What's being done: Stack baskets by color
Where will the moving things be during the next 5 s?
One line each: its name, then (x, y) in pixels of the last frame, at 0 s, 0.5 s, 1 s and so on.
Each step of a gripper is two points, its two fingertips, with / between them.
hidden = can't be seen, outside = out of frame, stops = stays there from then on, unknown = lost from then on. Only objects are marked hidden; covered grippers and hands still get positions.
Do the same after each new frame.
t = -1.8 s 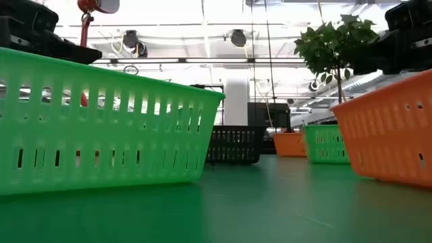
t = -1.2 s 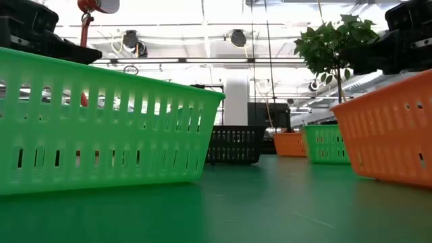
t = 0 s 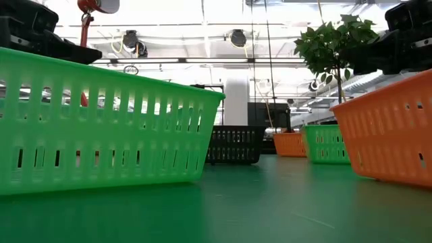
green plastic basket: (339, 144) (339, 144) (339, 144) (339, 144) (339, 144) (339, 144) (339, 144) (339, 144) (339, 144) (339, 144) (345, 121)
robot's left gripper: (100, 53)/(98, 52) (100, 53)/(98, 52) (100, 53)/(98, 52) (100, 53)/(98, 52) (100, 53)/(98, 52) (101, 35)/(99, 33) outside outside (167, 32)/(166, 30) (171, 34)/(170, 33) (171, 34)/(170, 33)
robot's right gripper: (340, 65)/(340, 65) (340, 56)/(340, 56) (325, 35)/(325, 35) outside (291, 9)/(291, 9) (283, 42)/(283, 42) (285, 44)/(285, 44) (291, 47)/(291, 47) (301, 91)/(298, 92) (302, 129)/(287, 127) (298, 128)/(297, 128)

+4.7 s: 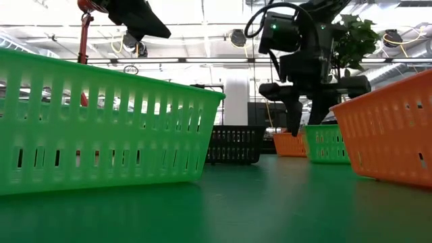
green plastic basket: (339, 144) (349, 106) (360, 68) (401, 20) hidden hidden hidden hidden hidden hidden hidden
robot's left gripper: (170, 34)/(170, 33) (171, 34)/(170, 33) (169, 31)/(168, 30) (169, 30)/(168, 28) (169, 29)/(168, 28) (172, 23)/(172, 21) (169, 10)/(168, 7) (168, 7)/(167, 4) (168, 7)/(167, 5) (168, 6)/(166, 3) outside
robot's right gripper: (301, 137)/(290, 136) (302, 111)/(301, 111) (324, 47)/(324, 47) outside outside outside outside outside outside outside (388, 32)/(377, 41)

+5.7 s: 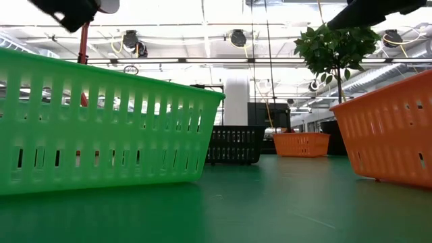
orange plastic basket: hidden hidden hidden hidden hidden hidden hidden hidden (172, 1) (207, 2) (217, 11)
robot's left gripper: (90, 11)/(86, 7) (31, 58)/(17, 49) outside outside outside outside outside outside outside outside outside
robot's right gripper: (335, 19)/(327, 25) (335, 24)/(327, 28) (335, 24)/(327, 29) (335, 26)/(328, 30) (336, 26)/(328, 30) (335, 25)/(327, 29) outside outside outside outside outside

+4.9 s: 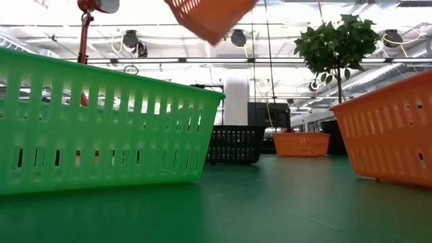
orange plastic basket: (213, 7) (224, 18) (226, 19) (217, 14) (259, 5) (309, 1) (398, 1) (399, 16) (399, 42) (400, 68) (399, 86)
robot's right gripper: outside outside outside outside (232, 20)/(232, 20) outside outside (375, 54)/(375, 54) (365, 85)/(365, 85) (360, 82)/(357, 85) (361, 83)/(352, 92)

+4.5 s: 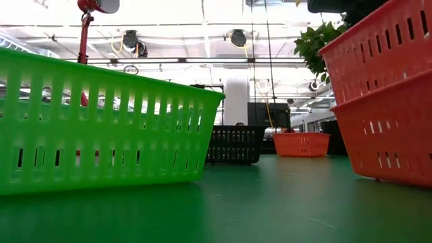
orange plastic basket: (400, 68) (399, 86) (398, 104) (398, 119) stops
black plastic basket: hidden hidden hidden hidden hidden hidden hidden hidden (93, 87) (160, 49) (199, 64)
robot's left gripper: outside outside outside outside (68, 68)/(36, 54) outside outside outside (67, 39)/(67, 39) (156, 30)/(156, 30) (207, 42)/(207, 42)
robot's right gripper: (360, 82)/(357, 85) (361, 83)/(352, 92) (347, 71)/(335, 85) (306, 44)/(300, 47) (307, 70)/(300, 68) (313, 76)/(304, 74) (311, 75)/(303, 73) (311, 75)/(303, 73) (311, 62)/(303, 61) (331, 30)/(321, 35) (337, 20)/(329, 26)

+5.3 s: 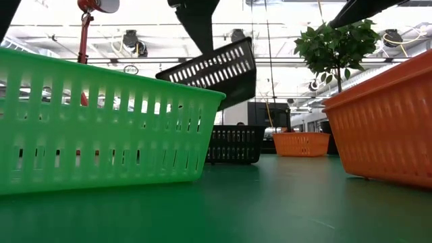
orange plastic basket: (301, 144) (301, 144) (301, 144) (301, 144) (301, 144) (302, 144) (304, 143) (309, 125) (336, 51) (382, 12) (404, 23)
black plastic basket: (209, 77) (208, 93) (214, 122) (218, 140) stops
black plastic basket: (229, 144) (229, 144) (223, 144) (219, 144) stops
robot's left gripper: (211, 58)/(211, 58) (208, 76)/(208, 76) (210, 94)/(210, 94) (215, 84)/(220, 86) (228, 66)/(234, 69) (237, 85)/(242, 88) (244, 73)/(250, 74) (239, 70)/(245, 71) (232, 73)/(236, 75) (223, 50)/(230, 48) (224, 30)/(232, 25)
robot's right gripper: (338, 20)/(329, 26) (338, 20)/(329, 26) (338, 20)/(329, 26) (337, 23)/(329, 29) (305, 71)/(305, 70) (295, 118)/(296, 117) (292, 142)/(293, 140) (303, 118)/(303, 118) (344, 19)/(344, 19) outside outside

